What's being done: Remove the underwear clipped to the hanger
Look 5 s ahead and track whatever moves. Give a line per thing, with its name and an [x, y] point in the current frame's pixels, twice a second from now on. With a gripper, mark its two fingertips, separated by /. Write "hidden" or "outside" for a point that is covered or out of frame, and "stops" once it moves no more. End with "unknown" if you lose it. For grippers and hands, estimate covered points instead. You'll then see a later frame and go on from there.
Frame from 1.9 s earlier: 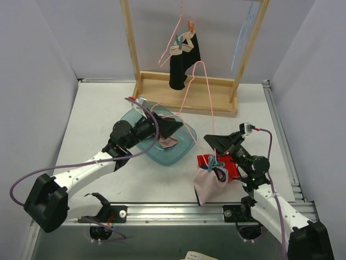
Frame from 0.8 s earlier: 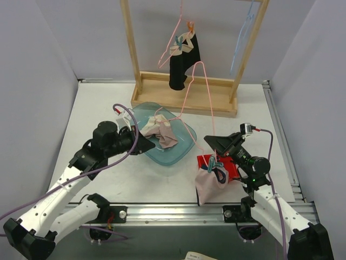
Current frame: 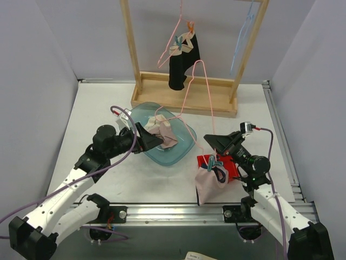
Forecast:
pink wire hanger: [196, 111] [193, 114] [193, 117] [193, 118] [193, 116] [193, 117] [193, 118] [188, 120] [175, 123] [165, 127] [161, 131]
pink underwear with navy trim: [210, 183] [209, 183] [208, 182] [208, 182] [209, 182] [208, 182] [207, 183] [201, 184] [184, 186] [173, 189] [171, 191]
teal clothespin: [217, 164] [215, 162] [214, 160] [214, 160] [215, 161] [215, 162] [215, 162] [208, 165] [189, 171] [172, 176] [162, 179]
teal clothespin: [211, 164] [209, 163] [208, 161] [208, 161] [209, 162] [208, 163] [208, 163] [201, 166] [182, 172] [166, 177] [156, 180]
robot's left gripper: [153, 142]/[163, 140] [158, 129]/[165, 123] [158, 127]/[166, 120] [160, 133]/[170, 126] [157, 133]/[168, 125] [164, 126]/[171, 119] [165, 119]/[166, 117] [166, 116]/[166, 116] [153, 115]/[153, 115] [142, 120]/[142, 120] [140, 118]/[140, 118]
robot's right gripper: [206, 135]/[205, 135] [203, 135]/[203, 135] [202, 135]/[201, 135] [202, 135]/[201, 135] [203, 134]/[202, 135] [202, 135]/[202, 136] [202, 137]/[201, 137] [202, 136]/[199, 141] [204, 132]/[203, 133] [200, 134]/[214, 134] [162, 187]/[176, 178]

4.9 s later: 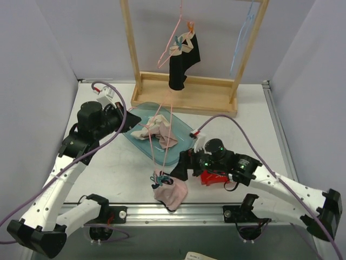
pink wire hanger: [161, 130] [161, 133] [161, 135] [161, 136] [161, 136] [161, 137] [161, 139] [161, 141] [160, 142] [158, 142] [162, 136]
teal clothespin: [163, 178] [160, 183] [159, 184] [159, 185] [159, 185] [157, 184] hidden hidden hidden hidden hidden
teal clothespin: [156, 179] [154, 182] [153, 184] [153, 185] [153, 185] [151, 186] [152, 187] [154, 189] [154, 189] [153, 188] [157, 181]
robot's left gripper: [140, 118]/[140, 118] [141, 120]/[141, 120] [144, 124]/[144, 124] [143, 123]/[143, 123] [143, 124]/[143, 124] [144, 123]/[144, 123] [144, 124]/[144, 124] [144, 127]/[144, 127] [142, 128]/[142, 128] [141, 127]/[141, 127] [144, 121]/[144, 121]
robot's right gripper: [171, 173]/[185, 166] [157, 180]/[172, 174] [158, 179]/[166, 177] [158, 180]/[169, 178] [157, 183]/[167, 181] [159, 186]/[164, 185] [162, 185]/[164, 185] [175, 164]/[177, 164] [202, 150]/[205, 151] [208, 161]/[221, 164] [194, 162]/[208, 161]

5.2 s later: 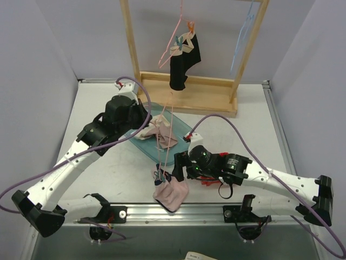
pink wire hanger: [164, 131] [163, 123] [163, 127] [163, 132] [161, 138] [158, 140] [153, 143] [153, 144] [155, 145] [153, 142] [150, 138]
pink underwear with navy trim: [171, 190] [169, 189] [169, 188] [167, 187] [168, 182] [170, 177] [170, 176] [170, 176] [170, 177] [169, 175] [166, 173]
teal clothespin: [159, 176] [154, 167] [152, 172] [153, 179] [157, 174] [159, 162] [153, 161] [152, 162] hidden [155, 161] [153, 153]
robot's left gripper: [151, 116]/[151, 116] [153, 106]/[153, 106] [149, 109]/[149, 109] [143, 114]/[143, 114] [147, 120]/[147, 120] [144, 122]/[144, 122] [139, 125]/[139, 125] [140, 125]/[140, 125] [142, 125]/[142, 125] [137, 122]/[137, 122] [132, 119]/[132, 119]
robot's right gripper: [174, 173]/[189, 167] [160, 174]/[172, 166] [153, 190]/[164, 179] [159, 184]/[163, 180] [166, 166]/[167, 165] [171, 160]/[183, 157] [163, 151]/[181, 146] [147, 171]/[162, 157] [150, 164]/[157, 156] [162, 155]/[166, 152] [164, 163]/[174, 156]

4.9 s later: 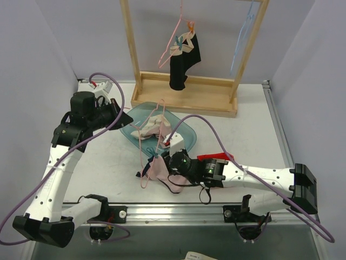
teal clothespin: [153, 153] [152, 154] hidden [165, 154] [166, 154] [167, 155] [168, 156] [168, 156] [168, 156] [171, 155] [195, 149]
robot's left gripper: [132, 119]/[132, 119] [134, 121]/[134, 121] [133, 121]/[133, 121] [134, 121]/[134, 121] [134, 125]/[134, 125] stops
robot's right gripper: [167, 162]/[174, 157] [148, 162]/[162, 150] [153, 156]/[157, 152] [163, 152]/[168, 150] [168, 147]/[176, 147] [159, 143]/[174, 145] [167, 148]/[184, 152] [169, 149]/[181, 152] [170, 152]/[177, 153] [174, 150]/[177, 151] [198, 142]/[200, 143]

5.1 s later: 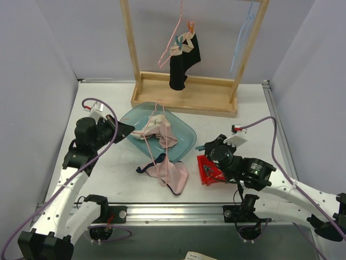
pink wire hanger: [155, 138] [162, 138] [155, 134] [153, 127] [152, 124] [153, 122] [149, 121] [160, 111] [177, 98] [190, 94] [198, 109]
teal clothespin: [201, 148] hidden hidden hidden hidden hidden hidden hidden hidden [219, 168] [219, 168]
robot's left gripper: [134, 127]/[134, 127] [139, 126]/[139, 126] [134, 120]/[134, 120] [138, 114]/[138, 114] [137, 110]/[137, 110] [138, 108]/[138, 108] [137, 107]/[137, 107] [120, 109]/[136, 102] [103, 106]/[118, 99] [106, 125]/[120, 120] [106, 129]/[120, 124]
robot's right gripper: [206, 144]/[209, 145] [215, 153]/[227, 157] [199, 148]/[216, 148] [155, 163]/[172, 152] [152, 164]/[170, 154] [156, 160]/[170, 153] [166, 156]/[167, 155] [170, 156]/[172, 155] [179, 150]/[181, 149] [209, 142]/[211, 141] [208, 151]/[210, 150]

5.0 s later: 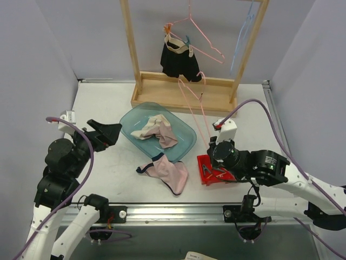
pink wire hanger: [199, 109] [208, 96] [217, 84] [225, 71] [224, 59] [222, 47] [218, 41] [215, 34] [213, 30] [218, 32] [223, 33]
robot's left gripper: [106, 129]/[120, 124] [111, 131]/[124, 125] [116, 130]/[130, 125] stops
robot's right gripper: [209, 151]/[211, 150] [222, 145]/[224, 145] [229, 132]/[231, 132] [230, 116]/[232, 116] [232, 111]/[234, 111] [224, 94]/[226, 94] [218, 73]/[220, 73] [220, 67]/[222, 67] [217, 67]/[219, 67] [216, 72]/[222, 72] [214, 103]/[236, 102]

